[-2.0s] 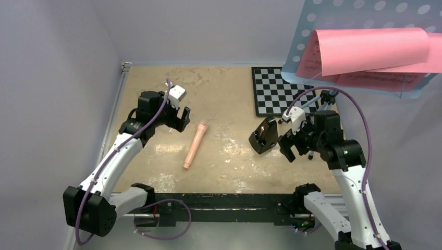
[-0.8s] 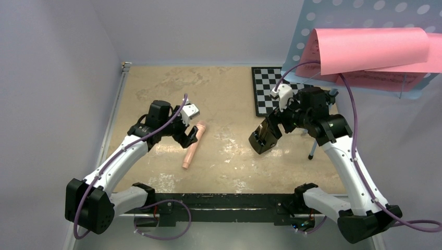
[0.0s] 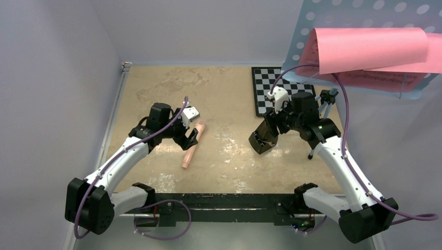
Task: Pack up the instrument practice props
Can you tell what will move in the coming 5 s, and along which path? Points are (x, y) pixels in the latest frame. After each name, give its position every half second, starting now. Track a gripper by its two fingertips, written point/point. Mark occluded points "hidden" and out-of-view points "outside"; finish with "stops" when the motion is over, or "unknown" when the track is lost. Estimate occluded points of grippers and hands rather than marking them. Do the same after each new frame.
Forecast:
black metronome: (264, 137) (263, 137) (257, 139) (243, 142) (235, 137) (231, 135) stops
robot's left gripper: (187, 128)/(197, 141) (187, 128)/(197, 141) (187, 127)/(197, 141) (185, 127)/(194, 141) (185, 131)/(193, 146) (190, 133)/(197, 148) (201, 129)/(206, 142) (208, 127)/(212, 138) (209, 123)/(213, 134) (211, 124)/(215, 136) (215, 124)/(217, 130)
robot's right gripper: (266, 126)/(277, 118) (264, 125)/(272, 118) (261, 125)/(267, 120) (245, 127)/(249, 122) (236, 115)/(242, 112) (226, 124)/(240, 111) (237, 133)/(235, 111) (238, 131)/(232, 111) (236, 131)/(230, 117) (232, 128)/(231, 118) (231, 129)/(231, 119)

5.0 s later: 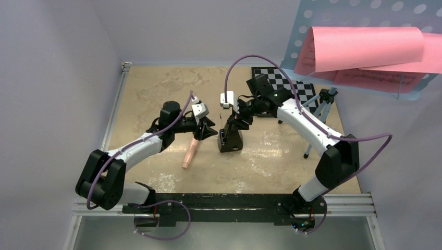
robot's left gripper: (214, 125)/(217, 132) (217, 122)/(220, 127) (220, 123)/(221, 125) (218, 126)/(219, 132) (220, 131)/(220, 137) (223, 125)/(223, 129) (223, 128)/(223, 130) (224, 130)/(224, 134) (223, 126)/(223, 133) (222, 123)/(222, 128) (220, 123)/(220, 126)

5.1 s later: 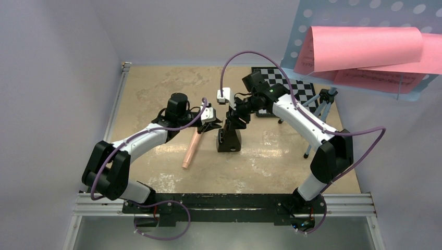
robot's left gripper: (221, 122)/(221, 126) (221, 121)/(221, 125) (221, 120)/(222, 123) (219, 121)/(220, 123) (218, 117)/(219, 124) (218, 130)/(218, 136) (221, 127)/(221, 131) (223, 126)/(223, 127) (219, 128)/(219, 135) (221, 128)/(220, 131) (220, 127)/(220, 129)

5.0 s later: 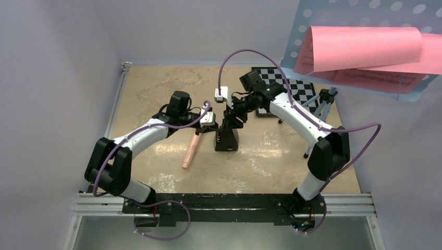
robot's left gripper: (220, 127)/(220, 129) (222, 122)/(222, 124) (221, 123)/(221, 124) (218, 125)/(218, 126) (220, 127)/(220, 127) (220, 126)/(220, 126) (221, 125)/(221, 125) (220, 124)/(221, 124) (221, 123)/(221, 123) (220, 120)/(221, 123) (219, 115)/(221, 121)

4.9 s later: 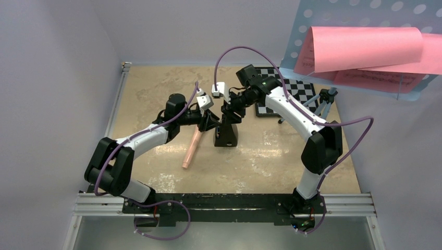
robot's left gripper: (219, 119)/(221, 123) (221, 115)/(222, 122) (217, 106)/(220, 126) (190, 112)/(199, 130) (176, 100)/(190, 110) (173, 104)/(187, 114) (167, 108)/(181, 117) (169, 111)/(181, 119) (169, 114)/(179, 120) (170, 114)/(179, 119) (174, 116)/(182, 121)

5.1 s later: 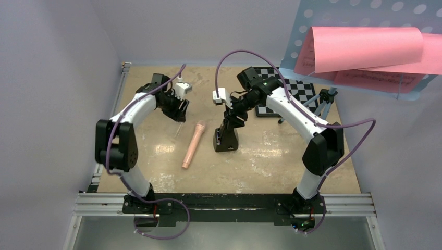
black metronome: (226, 136) (230, 140) (231, 141) (232, 142) (232, 143) stops
clear plastic metronome cover: (175, 127) (211, 128) (221, 129) (226, 134) (226, 137) (226, 139) stops
robot's left gripper: (177, 115)/(185, 120) (209, 121)/(211, 132) (224, 116)/(225, 128) (227, 124)/(228, 136) (226, 127)/(228, 139) (225, 129)/(229, 141) (224, 128)/(227, 141) (227, 126)/(229, 138) stops
robot's right gripper: (229, 128)/(228, 119) (232, 131)/(231, 122) (233, 133)/(232, 125) stops

